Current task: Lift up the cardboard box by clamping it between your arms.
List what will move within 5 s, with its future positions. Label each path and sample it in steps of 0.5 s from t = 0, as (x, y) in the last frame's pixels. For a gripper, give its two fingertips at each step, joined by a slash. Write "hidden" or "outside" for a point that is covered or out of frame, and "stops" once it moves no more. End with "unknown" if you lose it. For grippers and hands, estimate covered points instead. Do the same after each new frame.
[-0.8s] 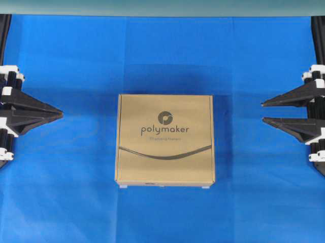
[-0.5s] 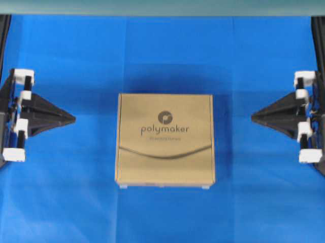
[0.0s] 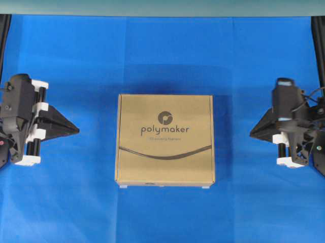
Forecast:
brown Polymaker cardboard box: (165, 140) (165, 140) (165, 140) (164, 140) (163, 140) (164, 139) (166, 137) (167, 126) (168, 114) (170, 107) (170, 111)
left gripper: (79, 130)/(79, 132) (80, 122)/(79, 151) (90, 121)/(91, 148) (102, 122)/(102, 148) (113, 123)/(112, 148) (119, 121)/(118, 147) (121, 119)/(119, 145) (115, 106)/(113, 135) (108, 90)/(105, 123) (104, 81)/(101, 116) (107, 86)/(104, 120)
right gripper: (250, 133)/(250, 135) (255, 127)/(254, 149) (243, 121)/(242, 145) (229, 121)/(229, 145) (215, 124)/(215, 149) (210, 125)/(211, 150) (213, 123)/(214, 149) (220, 110)/(221, 139) (230, 95)/(231, 127) (237, 85)/(239, 120) (234, 90)/(236, 124)

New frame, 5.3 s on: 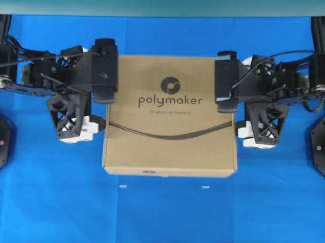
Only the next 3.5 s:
brown Polymaker cardboard box: (170, 116) (170, 127) (166, 136) (165, 138) stops
left gripper: (111, 92)/(108, 125) (118, 109)/(116, 137) (118, 120)/(117, 146) (119, 122)/(118, 147) (120, 123)/(119, 148) (116, 121)/(115, 146) (103, 116)/(102, 141) (91, 113)/(93, 139)
right gripper: (231, 96)/(233, 128) (222, 110)/(224, 139) (213, 119)/(215, 145) (211, 123)/(212, 148) (211, 125)/(212, 150) (218, 126)/(219, 151) (233, 127)/(234, 151) (243, 124)/(242, 148)

